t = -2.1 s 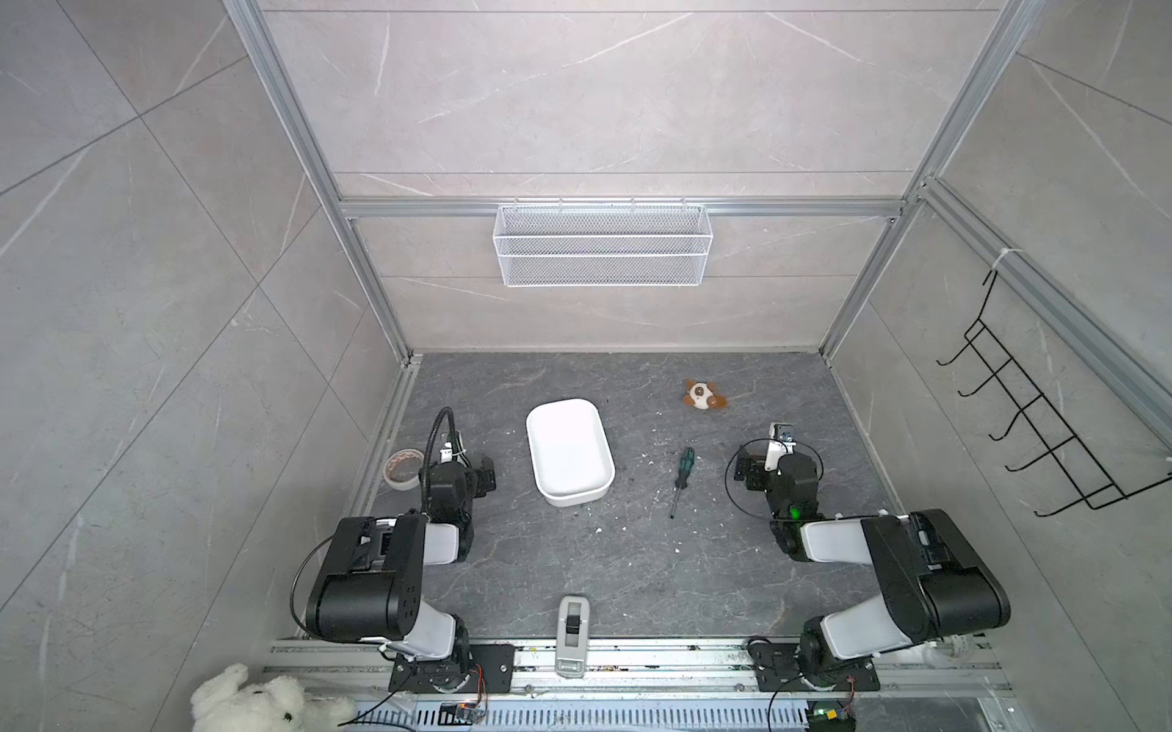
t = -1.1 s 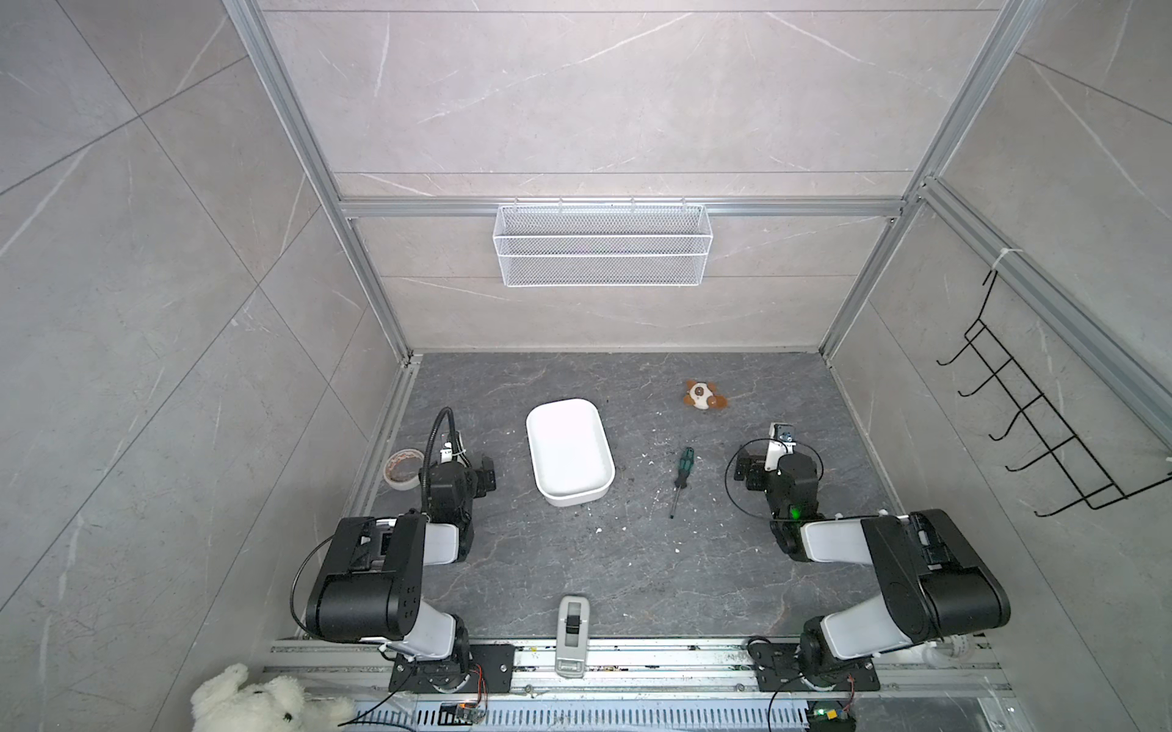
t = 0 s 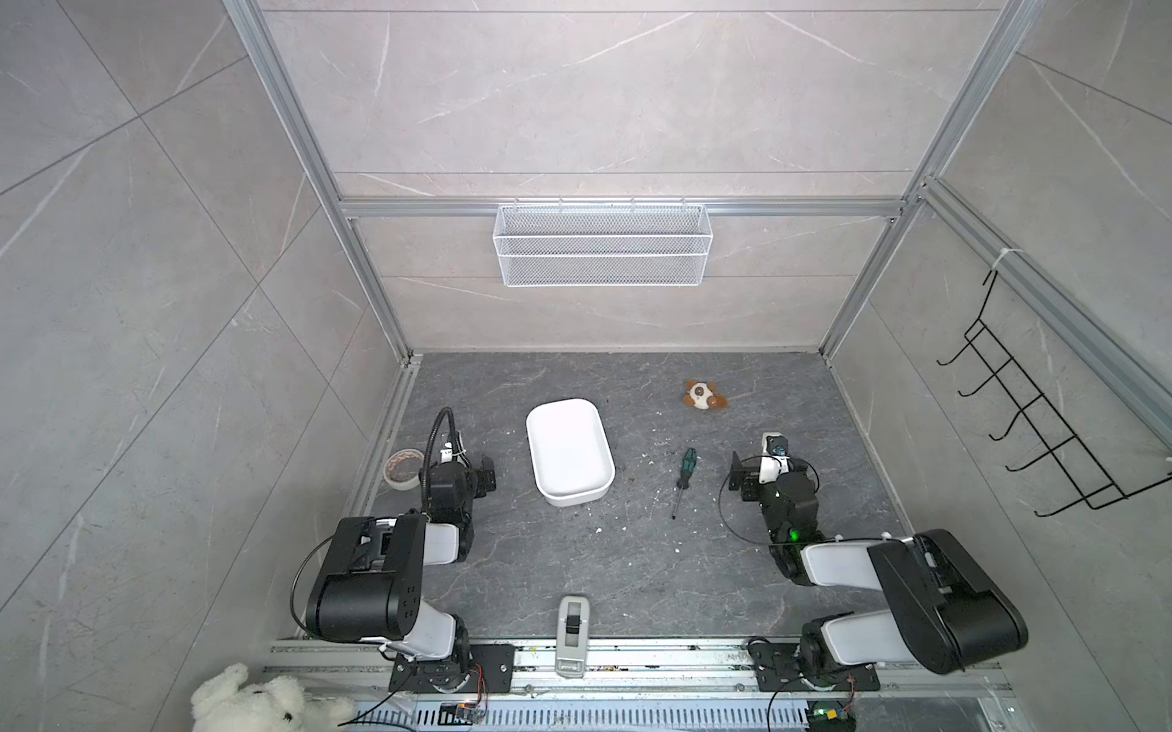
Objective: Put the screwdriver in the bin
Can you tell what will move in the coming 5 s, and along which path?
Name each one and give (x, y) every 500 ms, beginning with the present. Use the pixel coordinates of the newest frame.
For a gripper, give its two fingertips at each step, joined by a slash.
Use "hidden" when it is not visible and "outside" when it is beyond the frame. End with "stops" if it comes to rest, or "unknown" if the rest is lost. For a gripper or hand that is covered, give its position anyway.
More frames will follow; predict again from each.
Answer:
left gripper: (458, 465)/(487, 463) (473, 475)/(498, 482) (502, 488)/(514, 511) (492, 489)/(508, 514) (484, 490)/(500, 516) (488, 493)/(504, 518) (494, 495)/(509, 520) stops
right gripper: (734, 459)/(767, 459) (742, 436)/(771, 427) (757, 446)/(778, 421) (765, 453)/(783, 428) (724, 526)/(715, 498) (707, 509)/(706, 488) (691, 485)/(702, 471) (681, 474)/(698, 469) (679, 474)/(693, 474) (678, 470)/(689, 470) (675, 461)/(686, 461)

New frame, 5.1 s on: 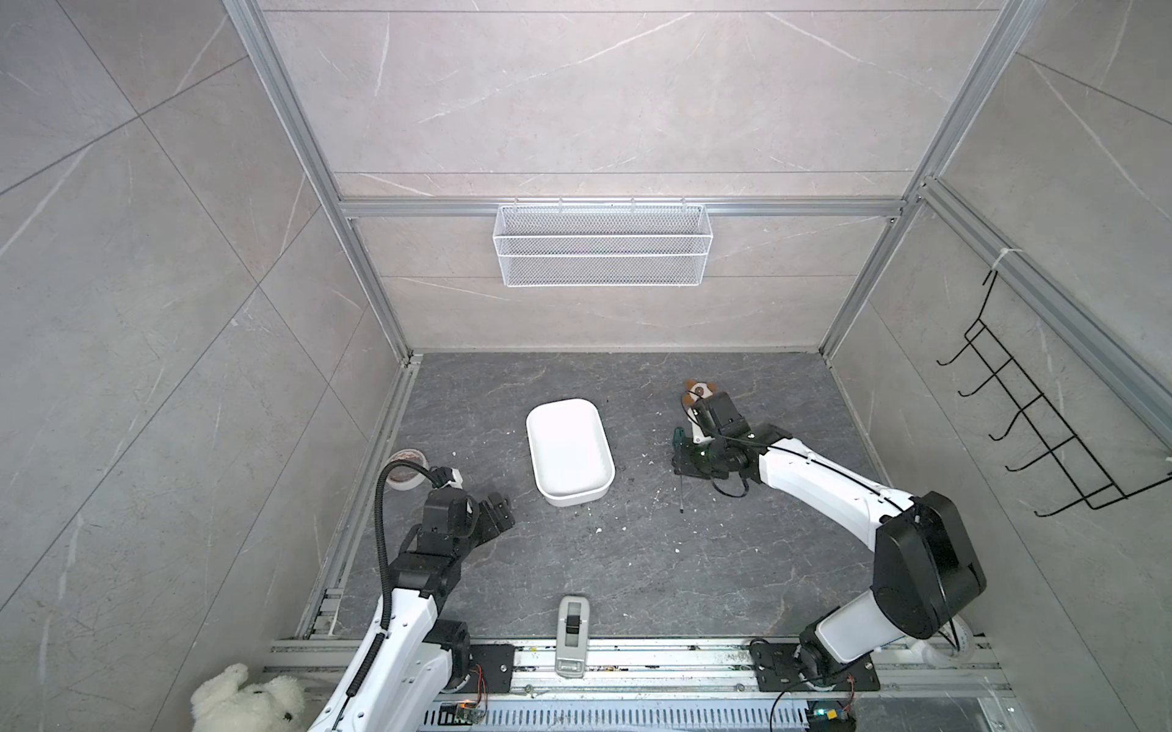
green-handled screwdriver: (679, 461) (603, 439) (558, 445) (549, 456) stops
left gripper: (498, 496)/(513, 522) (498, 496)/(513, 522) (498, 496)/(513, 522) (498, 496)/(513, 522) (498, 496)/(513, 522) (499, 496)/(513, 522) (500, 496)/(515, 522) (501, 496)/(516, 522) (505, 495)/(519, 521) (484, 471)/(505, 482) (465, 460)/(496, 458)
right gripper: (674, 459)/(685, 459) (599, 438)/(609, 438) (552, 442)/(563, 441) (542, 451)/(556, 449) (542, 452)/(562, 450) (593, 459)/(613, 456) (702, 468)/(727, 464) (756, 458)/(788, 458) (745, 457)/(776, 457) stops

